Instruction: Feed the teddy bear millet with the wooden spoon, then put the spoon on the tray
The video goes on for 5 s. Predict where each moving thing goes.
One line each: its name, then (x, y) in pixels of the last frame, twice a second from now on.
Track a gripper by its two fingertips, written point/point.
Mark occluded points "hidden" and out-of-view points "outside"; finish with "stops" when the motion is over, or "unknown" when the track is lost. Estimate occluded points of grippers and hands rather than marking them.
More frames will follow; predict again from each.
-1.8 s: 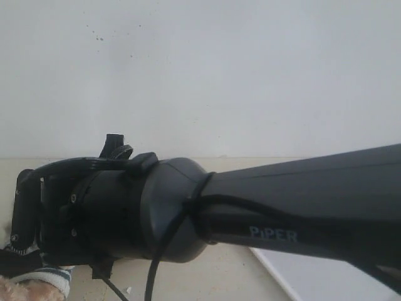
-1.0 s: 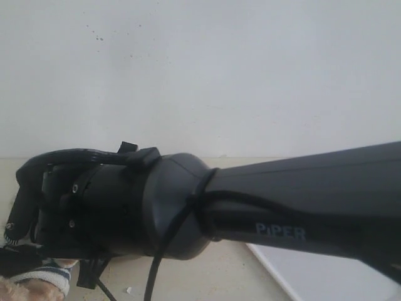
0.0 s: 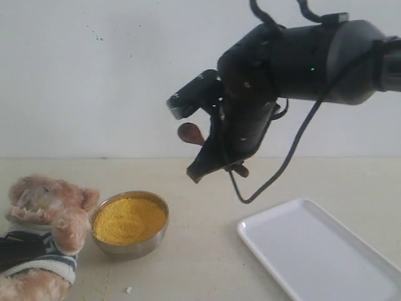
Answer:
wooden spoon: (212, 149) (240, 183) (261, 208) (295, 169) (314, 212) (311, 223) (315, 247) (318, 253) stops
robot's left gripper: (41, 275)/(48, 251) (41, 263)/(47, 239) (44, 265)/(49, 240) stops
robot's right gripper: (221, 168)/(229, 162) (282, 224)/(288, 216) (275, 227)/(282, 220) (301, 189)/(309, 184) (333, 232)/(341, 226) (326, 250)/(333, 245) (330, 279)/(338, 274) (323, 278)/(340, 267) (360, 159)/(361, 159) outside outside

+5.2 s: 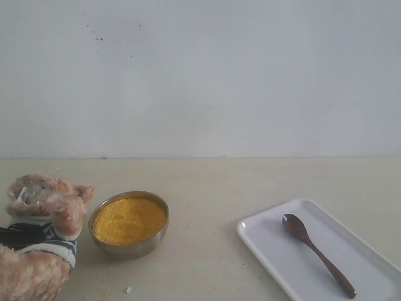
teddy bear in striped sweater: (40, 238) (39, 232) (37, 220) (36, 218) (38, 221) (48, 232) (51, 235) (51, 235) (51, 237) stops
robot's left gripper: (45, 264)/(49, 238) (44, 264)/(49, 239) (41, 238)/(46, 217) (38, 232)/(45, 214) (37, 236)/(46, 221) (43, 248)/(57, 237) (40, 252)/(61, 233) (40, 252)/(61, 232) (38, 256)/(64, 227) (30, 247)/(56, 215) (9, 232)/(20, 189)

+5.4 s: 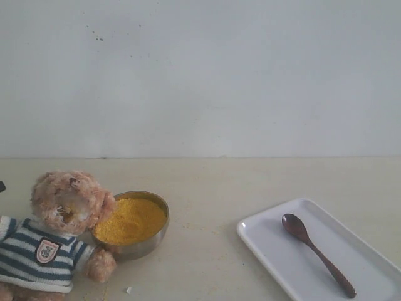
robot's left gripper: (4, 240)/(8, 187) outside outside outside outside outside outside outside outside outside outside

